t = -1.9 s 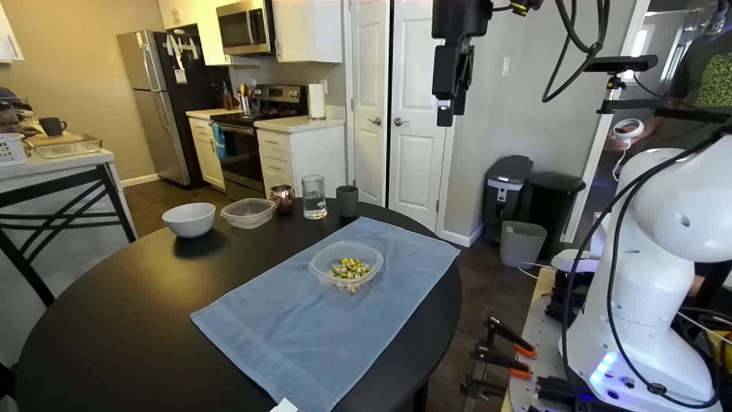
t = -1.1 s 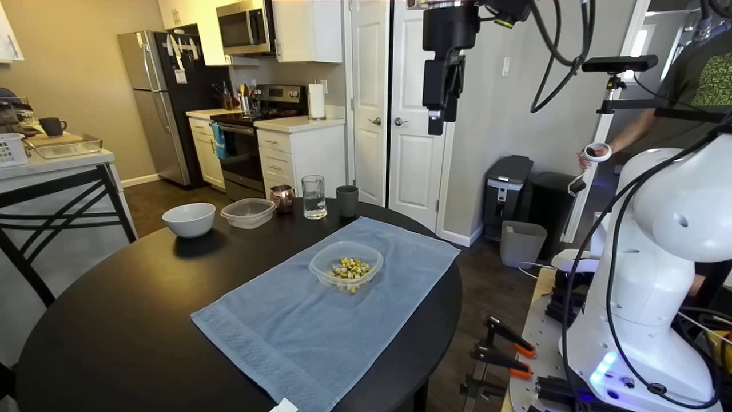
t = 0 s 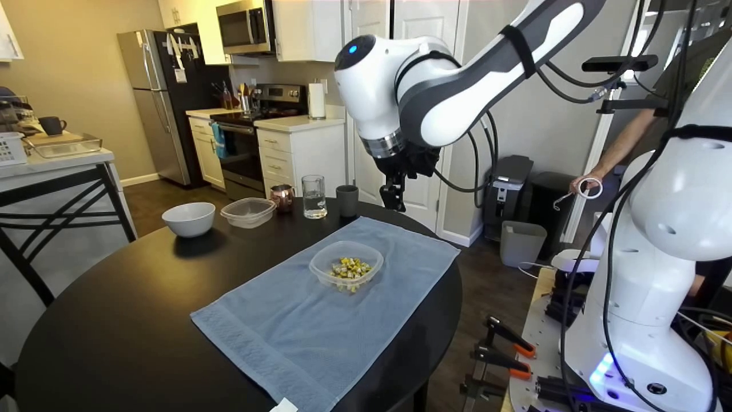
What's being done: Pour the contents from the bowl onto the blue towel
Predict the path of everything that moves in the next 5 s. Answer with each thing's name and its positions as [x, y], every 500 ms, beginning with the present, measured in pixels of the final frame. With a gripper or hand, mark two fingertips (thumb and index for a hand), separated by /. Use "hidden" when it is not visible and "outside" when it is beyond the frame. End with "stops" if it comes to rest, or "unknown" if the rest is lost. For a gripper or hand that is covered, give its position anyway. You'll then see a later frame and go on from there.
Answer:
white VR controller: [588, 188] [593, 194] [598, 203] [596, 197] [613, 138] [607, 145] [601, 152] hidden hidden hidden hidden
human hand: [583, 184]/[573, 191] [586, 188]/[576, 194] [591, 195]/[580, 200] [590, 191]/[580, 196] [611, 139]/[602, 145] [607, 147]/[600, 153] [603, 155]/[597, 160] outside outside outside outside
gripper: [412, 178]/[401, 208] [408, 169]/[399, 201] [395, 159]/[392, 194] [401, 173]/[402, 207] [405, 181]/[408, 214] [398, 177]/[397, 209] [360, 202]/[356, 232] [337, 201]/[327, 231] [340, 222]/[327, 251] [326, 238]/[308, 267] [320, 242]/[299, 270]

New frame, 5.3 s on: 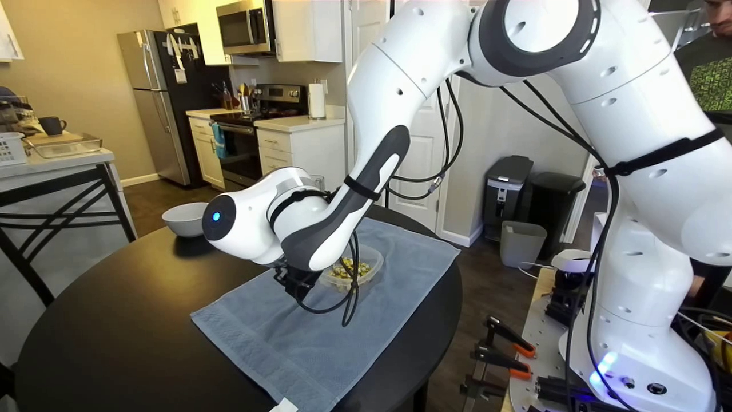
clear plastic bowl: [347, 267] [347, 267] [347, 267] [347, 265] [348, 262] [348, 259] [332, 245] [313, 236] [284, 247] [261, 251] [256, 247]
yellow wrapped candies: [350, 271] [350, 271] [350, 271] [351, 270] [352, 268] [352, 266] [336, 251] [317, 242] [283, 255] [260, 261] [256, 259]
white VR controller: [599, 173] [599, 175] [598, 178] [598, 177] [597, 175] [597, 172] [597, 156] [597, 143] [597, 142] hidden hidden
gripper: [326, 248]/[305, 276] [338, 248]/[322, 279] [343, 253]/[332, 286] [345, 258]/[336, 283] [340, 268]/[337, 278] [336, 273]/[335, 276] [328, 258]/[327, 260] [296, 236]/[294, 238] [267, 246]/[264, 247] [251, 248]/[249, 248] [247, 243]/[244, 244]

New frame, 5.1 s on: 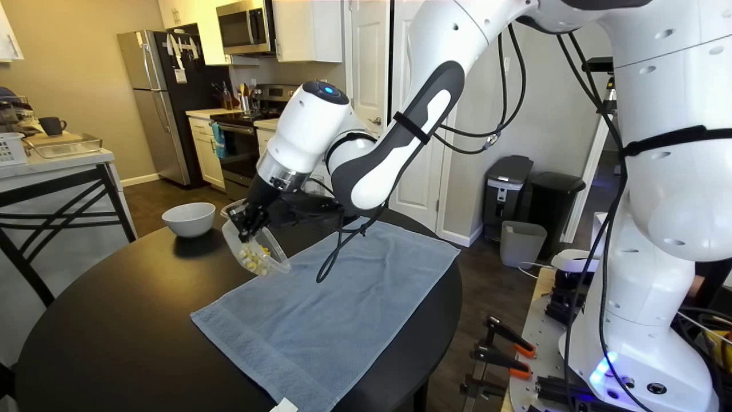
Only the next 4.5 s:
clear plastic bowl: [255, 246] [261, 237] [266, 227] [270, 220] [264, 223] [247, 216] [207, 183] [246, 163] [254, 161] [258, 173]
yellow wrapped candies: [255, 259] [260, 250] [266, 241] [269, 235] [263, 238] [253, 240] [248, 246] [282, 298] [289, 295] [289, 295]
white VR controller: hidden hidden hidden [607, 137] [590, 168] [596, 156] [587, 150] [594, 153] stops
human hand: outside outside outside [610, 142]/[601, 149] [591, 166]/[580, 176] [595, 156]/[584, 166] [588, 148]/[576, 158] [596, 151]/[587, 161] outside outside
gripper: [246, 238]/[243, 239] [258, 226]/[256, 226] [273, 210]/[270, 210] [265, 217]/[262, 217] [264, 217]/[261, 218] [250, 216]/[248, 216] [210, 156]/[207, 154] [251, 138]/[249, 136] [258, 128]/[257, 125] [268, 147]/[266, 144]

